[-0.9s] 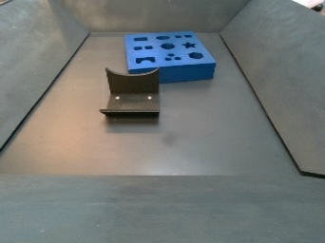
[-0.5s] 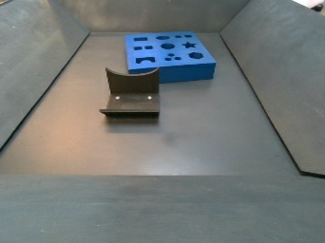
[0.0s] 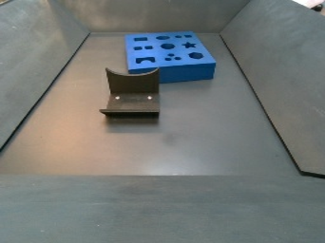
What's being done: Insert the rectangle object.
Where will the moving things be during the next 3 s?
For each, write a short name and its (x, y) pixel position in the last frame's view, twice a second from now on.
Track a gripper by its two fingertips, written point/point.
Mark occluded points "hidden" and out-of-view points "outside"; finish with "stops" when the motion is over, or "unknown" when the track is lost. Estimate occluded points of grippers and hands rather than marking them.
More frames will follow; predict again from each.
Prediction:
light blue rectangular peg: hidden hidden hidden hidden (147, 15) (142, 19) (138, 22)
robot gripper: outside outside outside outside (138, 10)/(155, 9) (133, 15)/(150, 14) (128, 19)/(146, 18)

